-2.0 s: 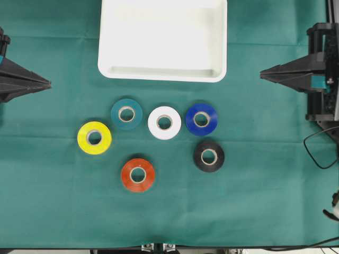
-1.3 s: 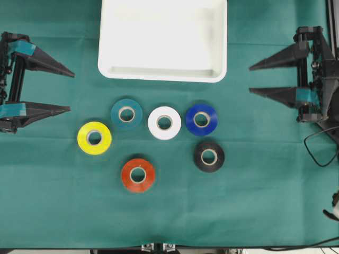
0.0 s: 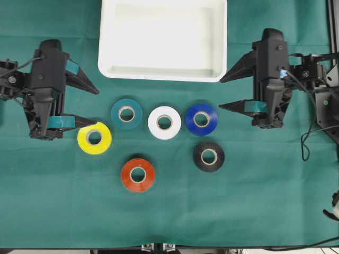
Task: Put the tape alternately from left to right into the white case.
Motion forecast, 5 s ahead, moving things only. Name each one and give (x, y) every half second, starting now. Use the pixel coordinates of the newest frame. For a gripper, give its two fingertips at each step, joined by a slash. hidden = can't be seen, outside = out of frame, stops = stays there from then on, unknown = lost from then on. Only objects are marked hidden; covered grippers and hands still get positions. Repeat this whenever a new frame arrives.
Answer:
blue tape roll: (201, 120) (201, 120) (201, 120) (201, 120) (201, 120) (201, 120) (201, 119) (199, 117) (196, 115) (187, 102) (169, 74)
robot's right gripper: (221, 109)/(223, 79) (216, 113)/(218, 83) (210, 119)/(211, 89) (205, 126)/(207, 98) (202, 125)/(203, 97) (199, 120)/(201, 93) (196, 120)/(198, 94) (197, 112)/(198, 103) (195, 109)/(195, 99) (189, 107)/(190, 97) (167, 69)/(170, 58)

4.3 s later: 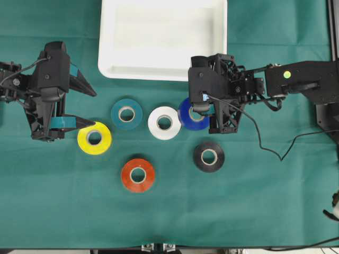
blue tape roll: (194, 114) (176, 85) (168, 69) (166, 62) (166, 58) stops
robot's left gripper: (96, 91)/(94, 127) (97, 91)/(95, 127) (97, 91)/(95, 127) (98, 92)/(96, 128) (98, 92)/(96, 128) (98, 92)/(96, 128) (98, 92)/(96, 128) (98, 92)/(96, 128) (98, 92)/(96, 128) (99, 97)/(97, 132) (89, 111)/(90, 143)
robot's right gripper: (192, 107)/(193, 97) (174, 86)/(176, 76) (163, 54)/(165, 44) (166, 52)/(168, 43) (164, 52)/(167, 42) (162, 59)/(168, 35) (160, 68)/(165, 42) (166, 100)/(167, 73) (180, 112)/(181, 86) (182, 117)/(182, 90) (182, 117)/(182, 91)

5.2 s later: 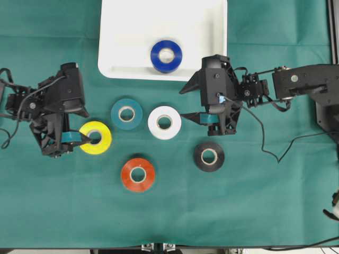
yellow tape roll: (94, 138) (94, 138) (94, 138) (96, 137) (99, 137) (101, 136) (108, 107) (116, 77) (129, 50) (134, 35) (138, 30)
robot's left gripper: (89, 112)/(92, 144) (90, 115)/(93, 145) (93, 113)/(98, 143) (94, 113)/(99, 142) (97, 125)/(98, 129) (101, 124)/(101, 126) (102, 116)/(102, 119) (117, 59)/(117, 62) (131, 35)/(132, 37) (135, 19)/(136, 22) (136, 16)/(138, 21)

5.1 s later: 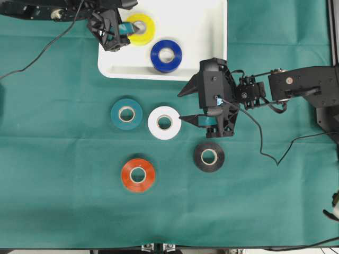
robot's left gripper: (136, 11)/(140, 23) (133, 14)/(139, 39) (130, 55)/(131, 82) (120, 86)/(119, 113) (119, 95)/(117, 121) stops
robot's right gripper: (182, 120)/(181, 94) (181, 120)/(181, 94) (181, 120)/(181, 94) (182, 122)/(181, 96) (182, 124)/(181, 98) (184, 138)/(183, 112) (196, 156)/(196, 130) (202, 159)/(203, 134) (202, 165)/(203, 141) (201, 166)/(201, 141) (206, 161)/(207, 137)

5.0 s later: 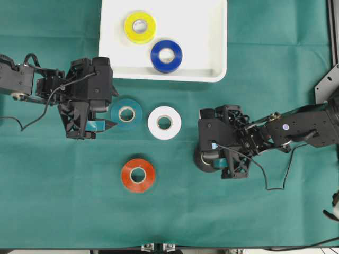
black tape roll: (209, 157) (210, 156) (212, 155) (206, 142) (200, 128) (198, 105) (203, 73) (207, 59) (207, 58) (203, 57) (197, 55)
robot's right gripper: (206, 161)/(207, 137) (210, 157)/(211, 133) (210, 149)/(211, 141) (207, 150)/(207, 141) (202, 139)/(202, 129) (195, 99)/(196, 90) (204, 65)/(207, 56) (207, 54)/(211, 46) (206, 53)/(210, 45) (205, 55)/(211, 42) (202, 61)/(213, 36)

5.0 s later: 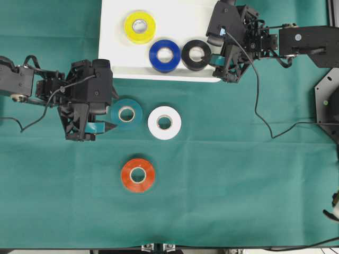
teal tape roll: (127, 114) (127, 114) (127, 114) (127, 114) (127, 114) (127, 114) (128, 113) (138, 90) (152, 59) (160, 39) (162, 28)
robot's left gripper: (119, 99)/(117, 125) (121, 111)/(118, 136) (128, 118)/(124, 142) (130, 116)/(127, 139) (131, 115)/(128, 138) (130, 124)/(130, 126) (131, 123)/(131, 125) (138, 103)/(138, 106) (156, 69)/(155, 72) (164, 38)/(164, 41) (166, 26)/(166, 29)
robot's right gripper: (202, 61)/(213, 36) (198, 79)/(206, 52) (197, 91)/(203, 64) (197, 93)/(202, 66) (196, 95)/(201, 68) (196, 98)/(201, 71) (196, 100)/(201, 73) (196, 108)/(200, 80) (197, 115)/(200, 88) (196, 121)/(199, 94) (194, 124)/(196, 96)

